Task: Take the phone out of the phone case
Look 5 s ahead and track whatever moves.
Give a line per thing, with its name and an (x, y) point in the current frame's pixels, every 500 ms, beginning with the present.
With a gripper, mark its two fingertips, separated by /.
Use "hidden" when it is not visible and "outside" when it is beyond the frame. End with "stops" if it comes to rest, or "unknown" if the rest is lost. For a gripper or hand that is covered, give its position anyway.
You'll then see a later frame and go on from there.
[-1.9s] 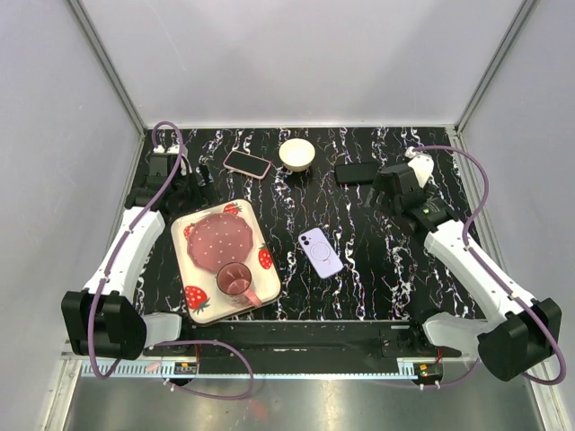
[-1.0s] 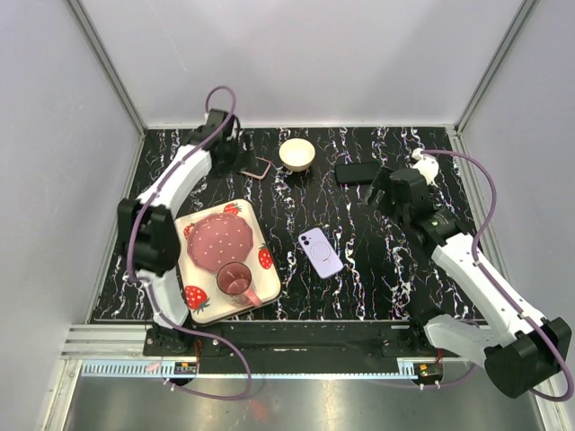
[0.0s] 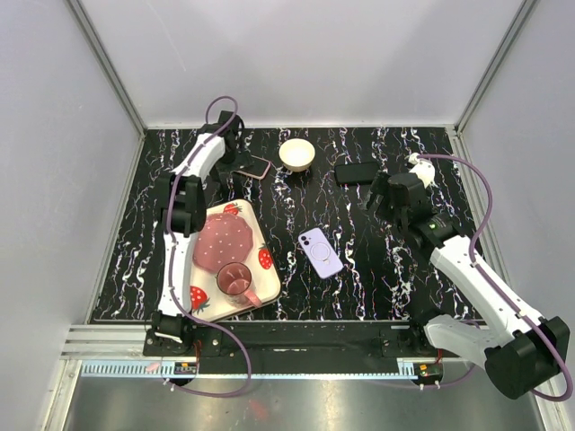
blue phone: (247, 164) (246, 166) (244, 167) (244, 167) (244, 167) (235, 168) (231, 168) (231, 168) (231, 168) (232, 173) (239, 171)
pink phone case: (247, 164) (246, 166) (244, 167) (244, 167) (244, 167) (235, 168) (231, 168) (231, 168) (231, 168) (232, 173) (240, 172)
left gripper: (251, 159)/(225, 177) (232, 157)/(210, 167) (230, 152)/(210, 160) (267, 140)/(245, 161) (273, 137)/(256, 161) (265, 146)/(243, 167) (258, 156)/(232, 171) (251, 167)/(224, 172) (247, 167)/(221, 171) (245, 172)/(220, 175) (247, 168)/(233, 174)
right gripper: (365, 208)/(383, 219) (368, 208)/(386, 219) (371, 207)/(389, 218) (372, 208)/(390, 220) (370, 212)/(388, 222) (370, 212)/(388, 222) (369, 211)/(387, 221) (368, 209)/(385, 220) (368, 209)/(385, 220) (364, 210)/(381, 221) (352, 203)/(370, 215)

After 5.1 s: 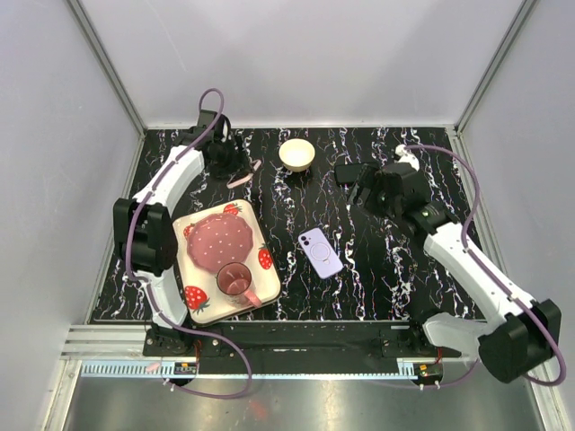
blue phone: (242, 170) (276, 202) (290, 208) (296, 212) (302, 208) (316, 203) (312, 205) (315, 206) (316, 201) (316, 202) (318, 197)
pink phone case: (243, 171) (276, 204) (291, 210) (296, 213) (302, 209) (316, 203) (312, 205) (315, 206) (316, 201) (316, 202) (318, 197)
left gripper: (247, 167)/(236, 173) (284, 200)/(273, 205) (297, 206)/(287, 211) (304, 208)/(294, 212) (301, 200)/(289, 205) (298, 192)/(284, 198) (315, 201)/(309, 205) (322, 212)/(316, 215) (323, 211)/(317, 213) stops
right gripper: (349, 201)/(367, 213) (319, 190)/(342, 216) (311, 195)/(326, 224) (306, 199)/(315, 217) (314, 197)/(318, 206) (325, 189)/(329, 195) (320, 191)/(325, 195) (321, 189)/(327, 193) (322, 177)/(328, 181) (325, 170)/(332, 181) (328, 164)/(334, 175)

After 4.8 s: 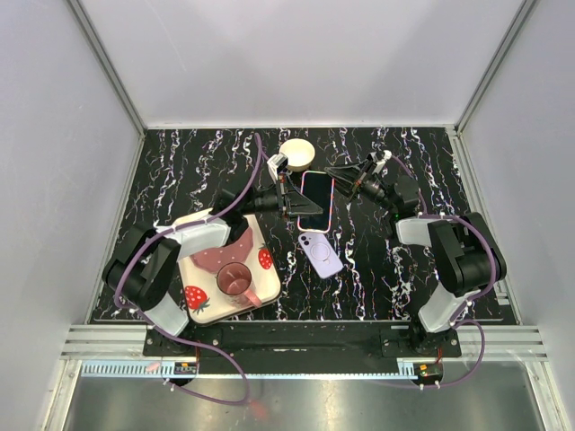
blue phone: (316, 201) (320, 189) (322, 178) (317, 170) (316, 172) (316, 179) (316, 187) (317, 194) (318, 191) (320, 190) (322, 199)
pink phone case: (316, 201) (320, 189) (322, 178) (317, 170) (316, 172) (316, 179) (316, 187) (317, 194) (318, 191) (320, 190) (323, 199)
left gripper: (323, 211)/(317, 214) (327, 200)/(321, 203) (328, 189)/(322, 193) (324, 184)/(318, 187) (323, 186)/(316, 190) (323, 192)/(316, 195) (323, 199)/(316, 201) (323, 205)/(316, 207) (322, 205)/(315, 207) (322, 204)/(316, 206) (327, 188)/(319, 191)
right gripper: (325, 169)/(332, 179) (334, 154)/(339, 167) (339, 141)/(342, 158) (334, 129)/(339, 148) (334, 132)/(338, 150) (335, 142)/(339, 157) (337, 156)/(340, 168) (340, 168)/(341, 178) (343, 169)/(341, 180) (346, 170)/(341, 183) (345, 182)/(345, 191)

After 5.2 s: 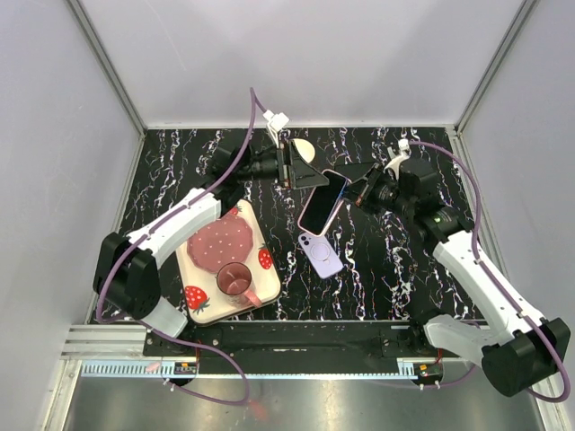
blue phone: (323, 202) (345, 222) (351, 244) (349, 248) (349, 247) (346, 246) (343, 244) (340, 243) (339, 235) (335, 221) (298, 181)
pink phone case: (324, 203) (347, 224) (356, 247) (354, 251) (354, 251) (352, 251) (351, 252) (350, 254) (358, 242) (372, 221) (400, 220)
left gripper: (329, 181)/(320, 186) (307, 165)/(294, 174) (309, 189)/(289, 195) (325, 204)/(306, 207) (340, 214)/(322, 216) (340, 218)/(326, 220) (340, 222)/(330, 224) (339, 224)/(333, 227) (337, 216)/(331, 219) (331, 202)/(326, 206) (296, 164)/(291, 167)
right gripper: (345, 187)/(346, 194) (357, 205)/(361, 210) (358, 227)/(364, 228) (356, 231)/(362, 232) (355, 231)/(362, 232) (353, 232)/(359, 233) (350, 233)/(357, 234) (350, 234)/(356, 235) (360, 223)/(367, 224) (375, 201)/(382, 203) (405, 198)/(415, 206)

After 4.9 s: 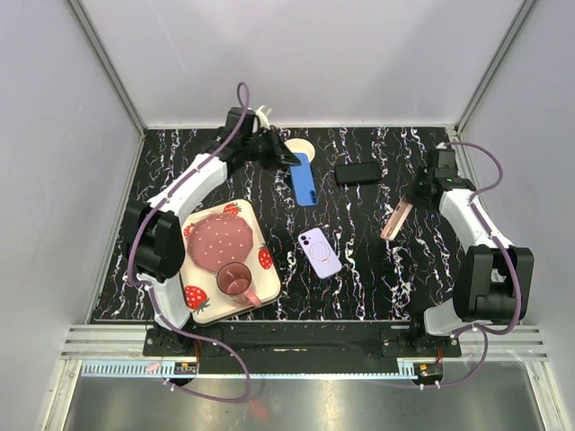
blue phone: (303, 179) (277, 189) (268, 191) stops
pink phone case: (397, 219) (412, 224) (419, 236) (420, 236) (420, 236) hidden (420, 236) stops
phone in lilac case: (320, 253) (320, 253) (320, 253) (320, 253) (320, 253) (320, 253) (319, 254) (316, 255) (312, 256) (308, 248) (301, 245)
left gripper: (301, 162)/(296, 165) (274, 173)/(269, 177) (264, 175)/(259, 179) (262, 174)/(255, 178) (258, 166)/(241, 185) (251, 140)/(238, 157) (283, 207)/(262, 219) (295, 224)/(274, 236) (305, 236)/(286, 249) (306, 231)/(295, 236) (298, 226)/(290, 230)
right gripper: (403, 199)/(411, 205) (414, 191)/(431, 211) (356, 202)/(372, 212) (317, 252)/(339, 249) (310, 259)/(338, 252) (307, 266)/(335, 253) (311, 264)/(334, 254) (307, 265)/(330, 260) (303, 265)/(326, 264) (300, 255)/(320, 255) (291, 248)/(305, 249)

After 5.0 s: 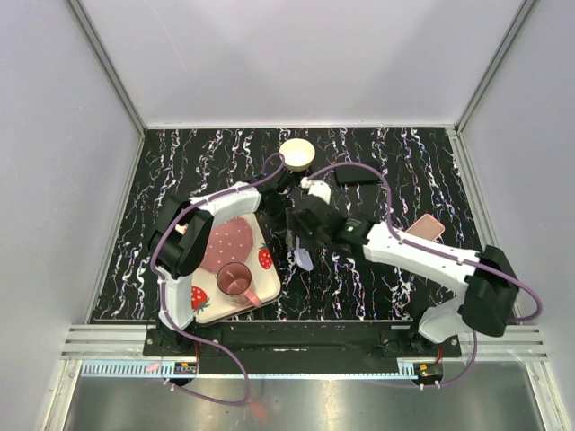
phone in lilac case: (300, 245) hidden (333, 220) (327, 207) (310, 205) (306, 199) (306, 196) (305, 191) (300, 172) (295, 152) (290, 136)
left gripper: (297, 225)/(289, 230) (294, 221)/(285, 225) (299, 198)/(282, 207) (305, 191)/(298, 200) (312, 193)/(305, 196) (312, 193)/(305, 196) (312, 191)/(305, 194) (308, 184)/(302, 189) (302, 166)/(297, 171) (296, 147)/(291, 152) (291, 132)/(287, 137)
right gripper: (290, 248)/(304, 249) (279, 242)/(291, 251) (315, 236)/(323, 241) (328, 218)/(335, 224) (314, 215)/(320, 219) (313, 211)/(319, 216) (315, 213)/(322, 220) (316, 209)/(322, 217) (318, 190)/(320, 199) (319, 170)/(319, 180) (320, 153)/(318, 164)

